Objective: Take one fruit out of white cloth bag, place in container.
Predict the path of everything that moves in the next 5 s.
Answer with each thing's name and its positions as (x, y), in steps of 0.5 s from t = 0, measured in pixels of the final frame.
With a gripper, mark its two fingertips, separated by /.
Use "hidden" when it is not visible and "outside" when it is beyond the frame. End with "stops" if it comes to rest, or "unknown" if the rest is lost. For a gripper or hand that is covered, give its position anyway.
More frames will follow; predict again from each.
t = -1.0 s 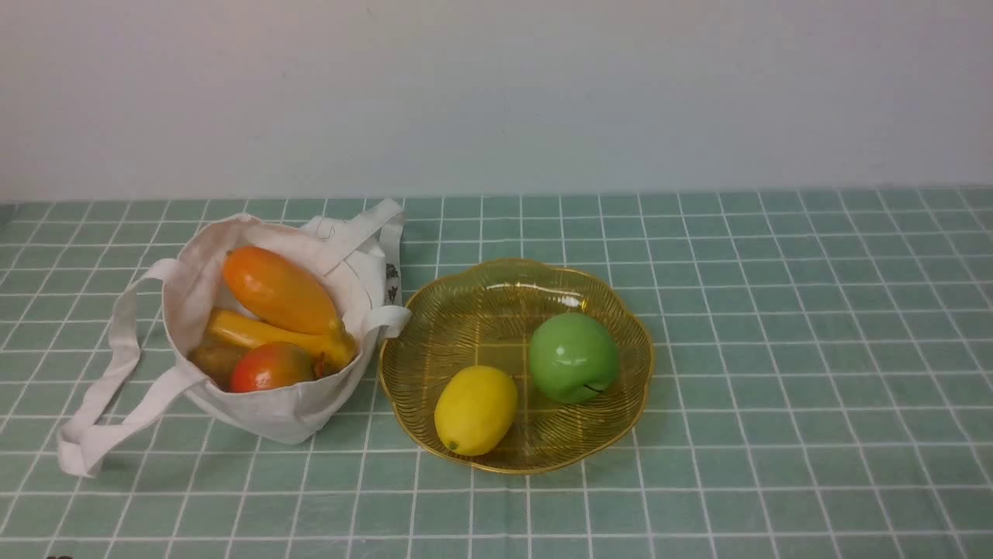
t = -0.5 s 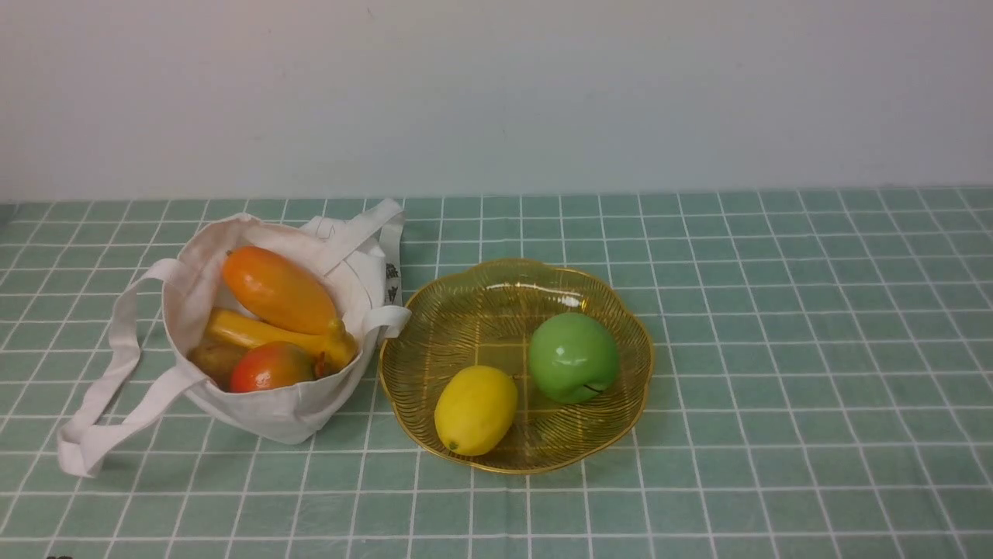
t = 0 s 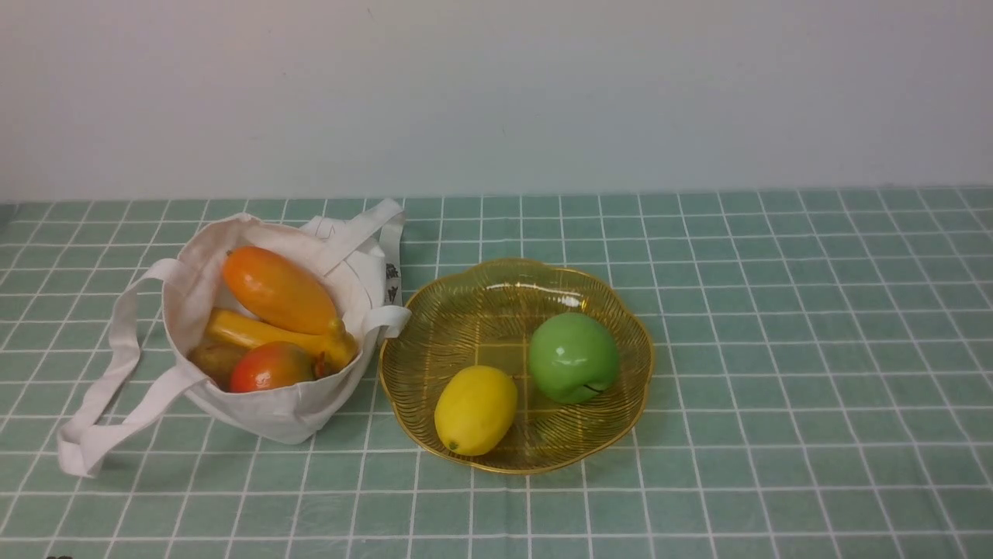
yellow banana: (282, 337) (282, 337) (282, 337) (282, 337) (282, 337) (282, 337) (282, 337) (280, 336) (258, 287) (292, 295) (412, 308)
brown kiwi: (217, 365) (217, 365) (217, 365) (217, 365) (217, 365) (217, 365) (217, 365) (217, 365) (247, 346) stops
robot's left gripper: outside outside outside (141, 532)/(141, 532) (98, 466)/(99, 466) (235, 333)/(282, 332) (306, 324)/(369, 340) (328, 331)/(348, 337) (296, 253)/(308, 256) (324, 273)/(336, 275) (413, 192)/(424, 192)

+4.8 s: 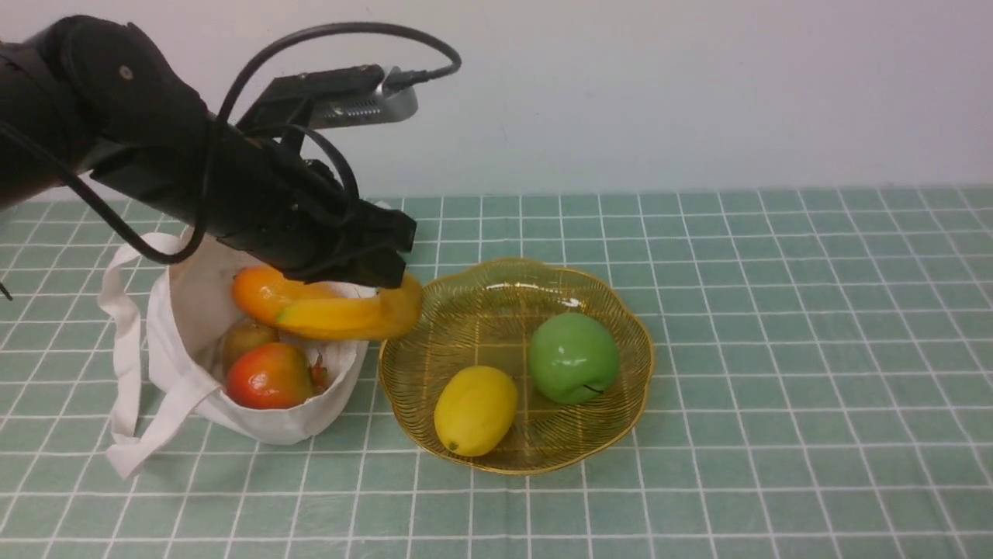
yellow banana: (352, 314) (501, 299) (545, 342) (527, 374) stops
green apple: (574, 357) (574, 357) (605, 348) (540, 318) stops
robot's left gripper: (383, 274)/(394, 274) (511, 236)/(521, 237) (548, 299)/(564, 301) (527, 280)/(587, 285) (393, 172)/(394, 173) (249, 392)/(249, 392) (162, 422)/(162, 422) (160, 439)/(160, 439) (82, 508)/(82, 508) outside outside

